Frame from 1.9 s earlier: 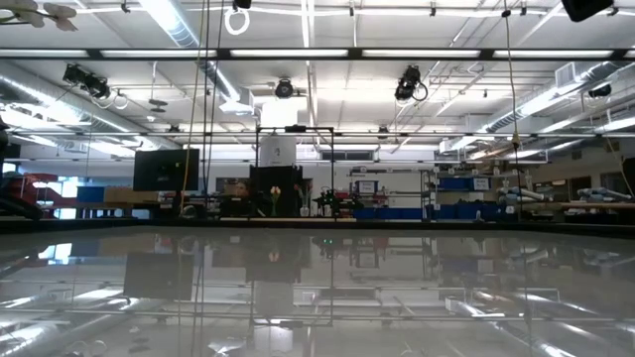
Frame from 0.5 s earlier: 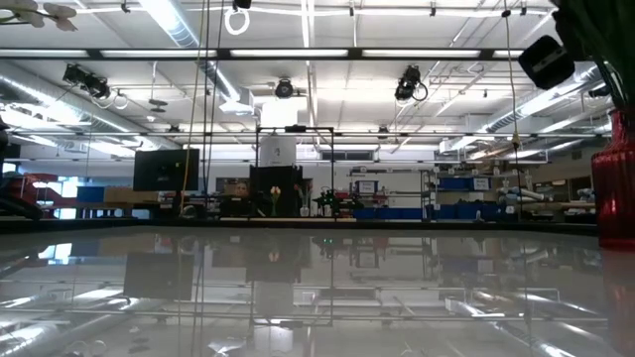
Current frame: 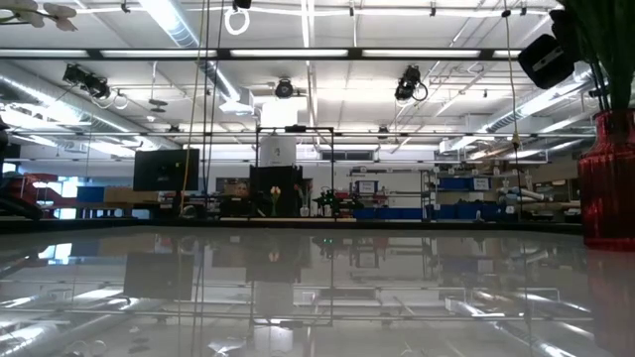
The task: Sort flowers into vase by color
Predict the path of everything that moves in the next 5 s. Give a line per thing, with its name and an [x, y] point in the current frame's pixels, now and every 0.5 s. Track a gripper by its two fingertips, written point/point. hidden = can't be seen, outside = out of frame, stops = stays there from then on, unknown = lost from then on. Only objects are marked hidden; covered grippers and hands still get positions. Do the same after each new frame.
robot's right gripper: [571, 4]/[556, 16] outside outside/[558, 12] outside/[577, 15] [597, 7]/[577, 37] [533, 50]/[547, 64] [476, 111]/[490, 121] [476, 161]/[489, 169] [492, 195]/[502, 204] [546, 214]/[557, 224] [609, 214]/[620, 227]

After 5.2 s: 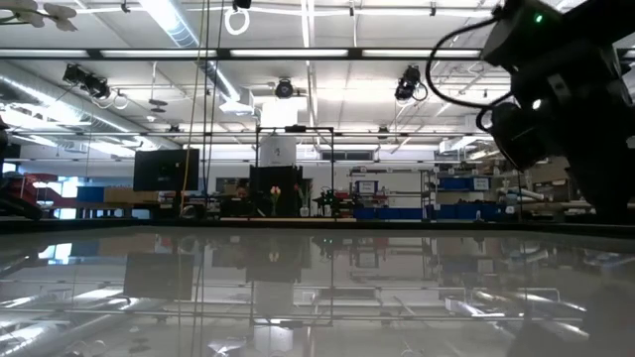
robot's left gripper: outside outside outside outside [268, 12]/[268, 11] [261, 33]/[261, 33] [235, 42]/[235, 42] [235, 60]/[235, 60] [229, 76]/[229, 76] [236, 59]/[236, 59] [231, 93]/[231, 93]
robot's right gripper: [605, 200]/[617, 216] [434, 119]/[436, 140] [383, 102]/[383, 104] [371, 43]/[371, 44] outside outside outside outside outside outside [531, 69]/[531, 69]

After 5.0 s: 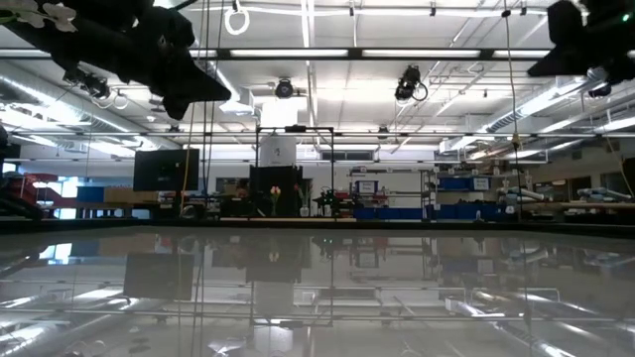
robot's left gripper: [231, 93]/[231, 93] [239, 73]/[239, 73] [223, 60]/[223, 60] [221, 66]/[221, 65] [229, 59]/[229, 59] [250, 69]/[250, 69] [205, 56]/[205, 56] [191, 86]/[191, 86] [176, 83]/[176, 83] [165, 98]/[165, 98] [165, 99]/[165, 99]
robot's right gripper: [531, 69]/[531, 69] [489, 84]/[489, 84] [474, 76]/[474, 76] [502, 71]/[502, 71] [506, 83]/[506, 83] [509, 86]/[509, 86] [507, 85]/[507, 85] [506, 78]/[506, 78] [507, 69]/[507, 69] [509, 80]/[509, 80] [509, 85]/[509, 85]

